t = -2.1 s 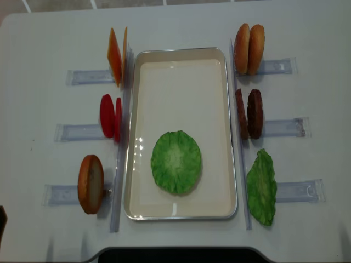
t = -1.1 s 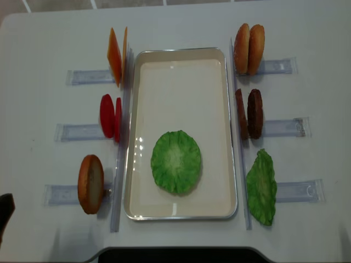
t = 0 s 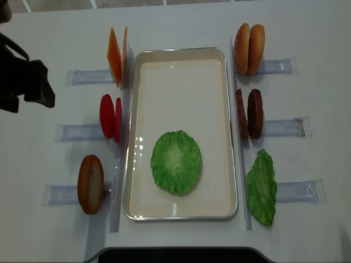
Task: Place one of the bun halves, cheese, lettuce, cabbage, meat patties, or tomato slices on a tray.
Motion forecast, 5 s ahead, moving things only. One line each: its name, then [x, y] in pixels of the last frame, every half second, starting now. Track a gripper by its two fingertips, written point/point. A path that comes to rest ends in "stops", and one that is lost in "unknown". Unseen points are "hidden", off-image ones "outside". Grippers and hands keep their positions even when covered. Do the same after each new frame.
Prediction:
red tomato slice: [118, 120] [118, 120] [118, 120] [118, 120] [118, 120] [118, 120] [118, 120] [116, 120] [125, 118] [144, 134] [162, 148]
robot's left gripper: [12, 99]/[49, 93] [27, 73]/[62, 67] [46, 72]/[80, 66] [88, 82]/[126, 80] [100, 97]/[137, 98] [109, 102]/[144, 104] [115, 111]/[146, 113] [122, 110]/[128, 111] [123, 103]/[126, 103] [149, 117]/[153, 116] [161, 145]/[163, 145]

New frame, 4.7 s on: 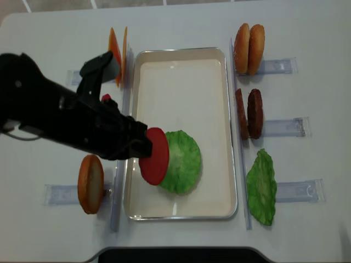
red tomato slice: [154, 156] [168, 142] [178, 153] [183, 158] [183, 157] [183, 156] [182, 159] stops
robot's left gripper: [156, 140]/[159, 139] [166, 133]/[169, 132] [180, 149]/[182, 148] [184, 149]/[187, 148] [183, 148]/[186, 147] [183, 147]/[186, 147] [183, 152]/[186, 151] [160, 146]/[187, 143] [95, 117]/[128, 117] [23, 135]/[61, 140] [12, 195]/[48, 199]

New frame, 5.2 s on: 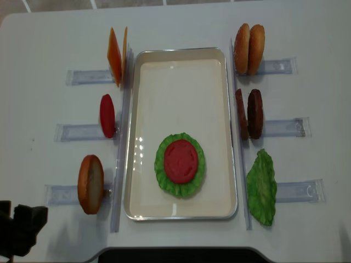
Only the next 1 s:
robot's left gripper: [9, 191]/[45, 195] outside/[31, 186] outside/[24, 183]

